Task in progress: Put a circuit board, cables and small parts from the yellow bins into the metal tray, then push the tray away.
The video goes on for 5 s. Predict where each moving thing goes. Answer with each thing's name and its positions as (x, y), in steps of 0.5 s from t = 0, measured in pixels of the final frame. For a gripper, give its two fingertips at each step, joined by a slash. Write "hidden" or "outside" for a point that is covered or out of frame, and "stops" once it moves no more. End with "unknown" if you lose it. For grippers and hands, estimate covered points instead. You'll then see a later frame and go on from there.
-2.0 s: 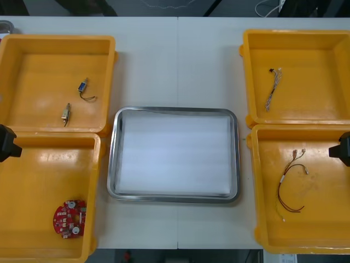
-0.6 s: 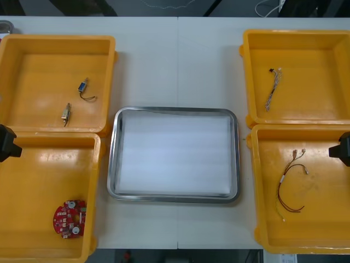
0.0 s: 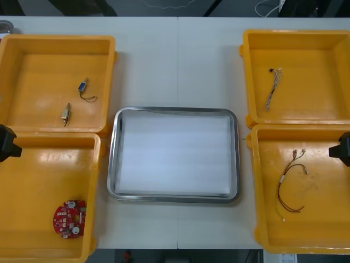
robot's left gripper: (18, 154)/outside (18, 154)/outside (18, 154)/outside (18, 154)/outside (21, 157)/outside (37, 162)/(21, 153) (43, 177)/(36, 160) (62, 196)/(56, 178) (69, 210)/(67, 191) (73, 212)/(71, 193) (75, 212)/(74, 193)
robot's right gripper: (330, 153)/outside (330, 153)/outside (330, 153)/outside (330, 153)/outside (334, 150)/outside (319, 155)/(340, 162) (299, 168)/(319, 176) (287, 174)/(305, 183) (278, 170)/(295, 178) (271, 177)/(287, 186) (270, 181)/(286, 190)

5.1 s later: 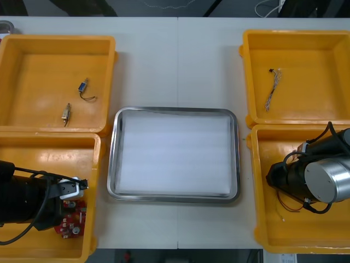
red round circuit board: (71, 219) (72, 218) (70, 213) (68, 209) (68, 209) (68, 209) (68, 209) (68, 209) (68, 210) (68, 212) (79, 204)
red, yellow and black cable: (288, 182) (284, 183) (305, 173) (326, 162) (336, 151) (333, 147) (331, 148) (326, 148) stops
robot's left gripper: (75, 209)/(74, 196) (75, 204)/(74, 200) (59, 185)/(59, 185) (51, 174)/(51, 174) (55, 186)/(53, 168) (60, 191)/(58, 173) (66, 203)/(65, 184) (72, 209)/(71, 190) (75, 203)/(74, 191) (74, 199)/(74, 194) (57, 184)/(56, 178)
robot's right gripper: (270, 181)/(285, 190) (277, 185)/(277, 185) (298, 183)/(299, 184) (325, 162)/(325, 162) (335, 155)/(336, 155) (330, 154)/(330, 154) (329, 153)/(329, 153) (326, 154)/(326, 154) stops

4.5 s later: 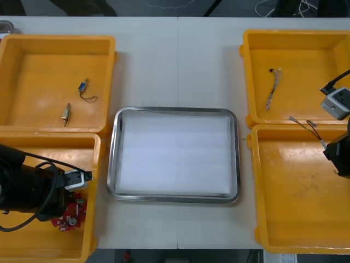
red round circuit board: (68, 212) (79, 204) (89, 197) (100, 190) (117, 184) (135, 179) (136, 176) stops
red, yellow and black cable: (325, 148) (325, 148) (325, 148) (325, 148) (327, 148) (328, 147) (322, 148) (316, 148) (279, 149) (243, 149) (212, 152)
robot's left gripper: (74, 199)/(74, 194) (57, 184)/(56, 178) (68, 181)/(65, 176) (103, 174)/(101, 168) (132, 169)/(128, 164) (135, 167)/(131, 162) (135, 164)/(131, 160) (140, 168)/(129, 156) (132, 163)/(120, 150) (90, 131)/(74, 121) (66, 115)/(48, 109)
robot's right gripper: (326, 154)/(326, 154) (326, 154)/(326, 154) (326, 154)/(326, 153) (326, 154)/(326, 153) (328, 152)/(328, 152) (328, 152)/(328, 152) (328, 152)/(328, 152) (315, 152)/(316, 152) (281, 148)/(281, 148) (247, 146)/(248, 146) (213, 149)/(213, 149)

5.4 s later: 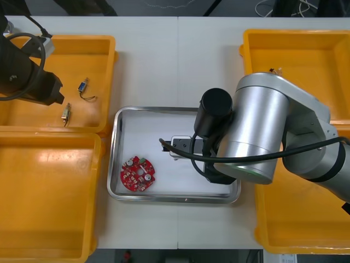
red, yellow and black cable: (206, 162) (197, 162) (194, 172) stops
small silver solenoid: (66, 114) (66, 114) (66, 114) (66, 114) (66, 113) (59, 103) (78, 105) (121, 118) (135, 133) (135, 136) (135, 138)
robot's left gripper: (61, 101)/(43, 98) (63, 100)/(45, 99) (74, 109)/(58, 108) (76, 117)/(60, 115) (71, 115)/(67, 114) (63, 104)/(58, 104) (86, 104)/(81, 103) (128, 122)/(123, 121) (140, 133)/(135, 132) (145, 137)/(130, 135) (145, 135)/(127, 132)
robot's right gripper: (214, 159)/(214, 159) (204, 164)/(204, 164) (199, 177)/(199, 176) (201, 180)/(203, 162) (199, 170)/(203, 153) (211, 155)/(217, 137) (223, 112)/(234, 95) (264, 82)/(279, 67) (301, 74)/(322, 63) (313, 81)/(334, 77) (291, 79)/(310, 81)

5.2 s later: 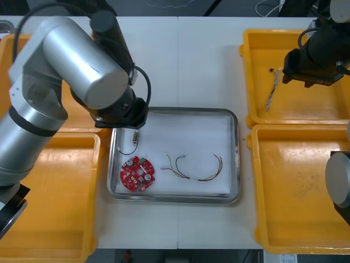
small blue solenoid: hidden (83, 88) (83, 88) (83, 88) (83, 88) (82, 89) (73, 89) (61, 89) (57, 88) (63, 86) (68, 84)
black and white wire bundle: (274, 88) (274, 88) (274, 88) (274, 88) (274, 88) (274, 88) (274, 88) (274, 89) (278, 84) (286, 70) (294, 57)
robot's left gripper: (138, 124)/(119, 122) (96, 88)/(76, 89) (81, 79)/(63, 80) (88, 83)/(73, 81) (92, 90)/(77, 87) (87, 88)/(82, 88) (75, 94)/(70, 93) (66, 92)/(61, 91) (60, 89)/(54, 88) (72, 90)/(66, 88) (73, 89)/(67, 88)
robot's right gripper: (285, 83)/(304, 87) (277, 82)/(295, 86) (275, 85)/(291, 90) (270, 83)/(286, 89) (271, 88)/(285, 95) (266, 93)/(279, 102) (263, 94)/(276, 103) (269, 100)/(269, 100) (285, 102)/(285, 102) (301, 85)/(302, 85) (296, 68)/(297, 68)

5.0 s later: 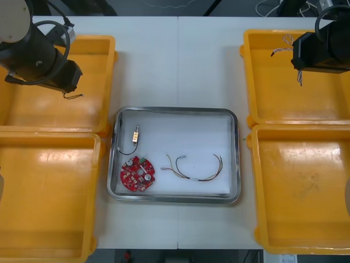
small blue solenoid: (68, 84) (68, 84) (68, 84) (68, 84) (68, 84) (68, 84) (68, 84) (71, 84) (90, 91) (115, 107) (137, 126)
black and white wire bundle: (294, 57) (259, 75) (229, 94) (202, 113) (197, 124) (197, 129) stops
robot's left gripper: (73, 89)/(67, 88) (73, 89)/(67, 88) (73, 90)/(67, 88) (73, 90)/(67, 88) (73, 90)/(67, 88) (73, 90)/(67, 88) (73, 90)/(67, 88) (74, 90)/(68, 88) (93, 94)/(87, 92) (124, 117)/(118, 116) (148, 133)/(142, 131)
robot's right gripper: (296, 68)/(297, 68) (270, 77)/(270, 77) (230, 106)/(230, 106) (204, 115)/(204, 115) (205, 121)/(205, 121) (204, 131)/(204, 130) (204, 141)/(204, 124) (209, 142)/(209, 124) (233, 121)/(236, 101) (272, 104)/(285, 86) (315, 117)/(336, 106)

